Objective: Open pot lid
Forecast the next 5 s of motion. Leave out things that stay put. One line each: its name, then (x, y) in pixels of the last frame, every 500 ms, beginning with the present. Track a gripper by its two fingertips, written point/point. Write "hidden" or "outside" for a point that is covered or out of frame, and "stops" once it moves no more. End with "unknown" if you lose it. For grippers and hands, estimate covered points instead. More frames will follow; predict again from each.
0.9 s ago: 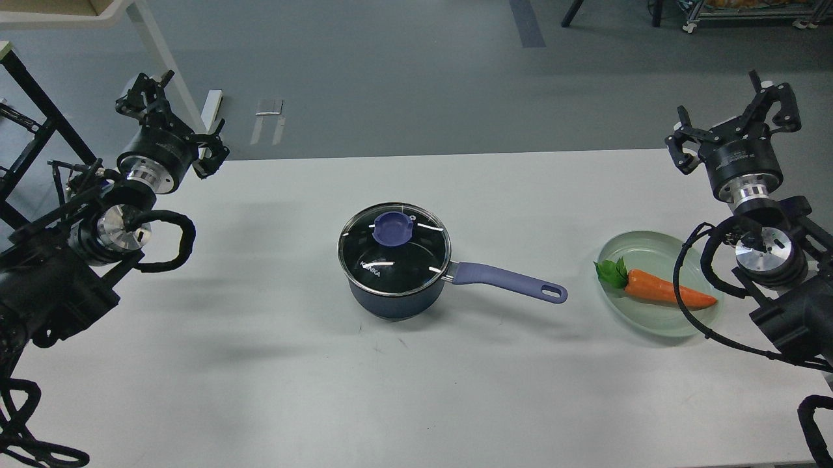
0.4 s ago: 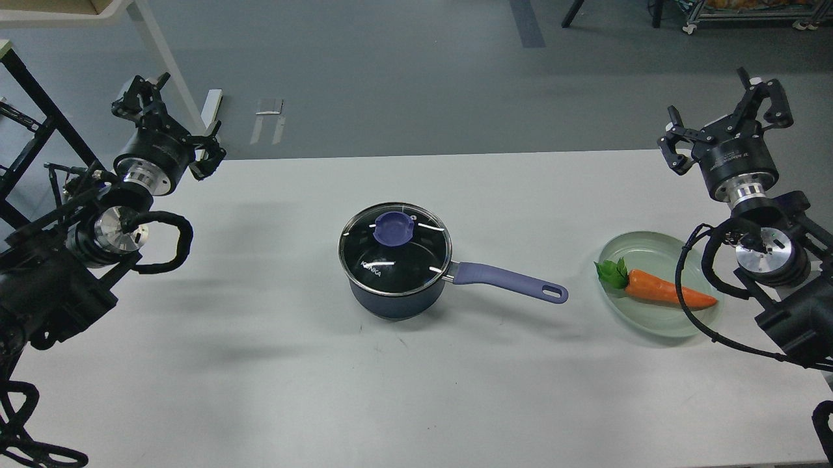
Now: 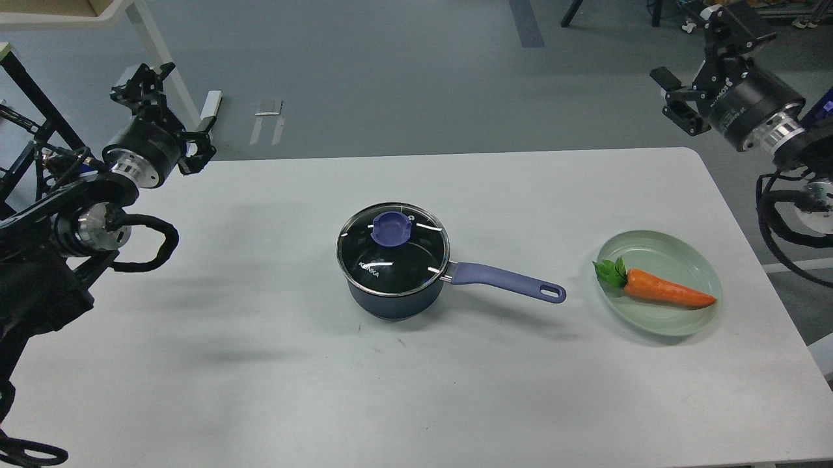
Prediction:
glass lid with blue knob: (394, 247) (394, 247) (394, 247) (394, 247) (394, 247) (392, 246) (388, 248) (385, 248) (384, 248) (384, 251) (352, 225)
robot's left gripper: (170, 66)/(209, 115) (178, 52)/(216, 105) (173, 46)/(212, 100) (170, 42)/(206, 98) (192, 32)/(214, 88) (376, 90)/(350, 102) (419, 243)/(393, 198) (414, 249)/(388, 206) (406, 240)/(389, 213) (399, 249)/(388, 230) (378, 206)/(365, 188)
robot's right gripper: (688, 6)/(657, 69) (523, 114)/(555, 120) (490, 287)/(510, 255) (503, 290)/(515, 265) (497, 291)/(503, 277) (495, 289)/(499, 278) stops

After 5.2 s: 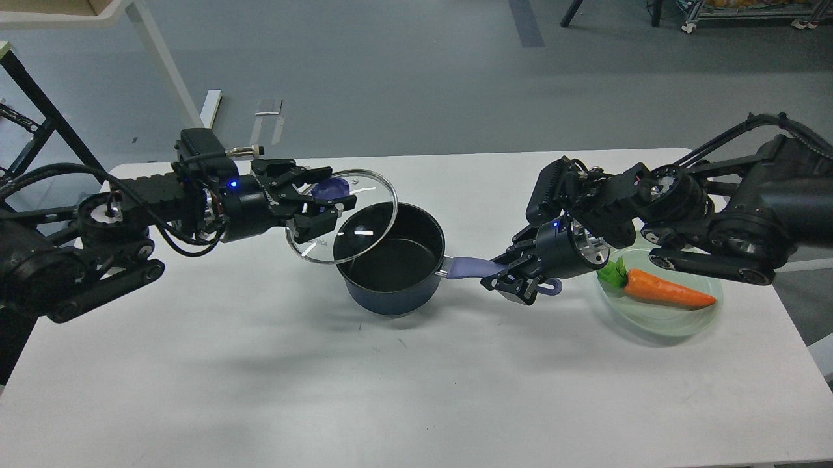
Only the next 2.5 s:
glass lid with blue knob: (341, 216) (246, 247) (204, 274) stops
robot's left gripper: (352, 197)/(338, 180) (246, 234)/(231, 220) (223, 269)/(198, 247) (223, 247)/(183, 221) (166, 97)/(138, 125) (203, 60)/(211, 109)
robot's right gripper: (491, 286)/(496, 274) (491, 287)/(496, 275) (492, 289)/(497, 277) (483, 293)/(504, 253) (511, 80)/(541, 94) (674, 31)/(644, 88)

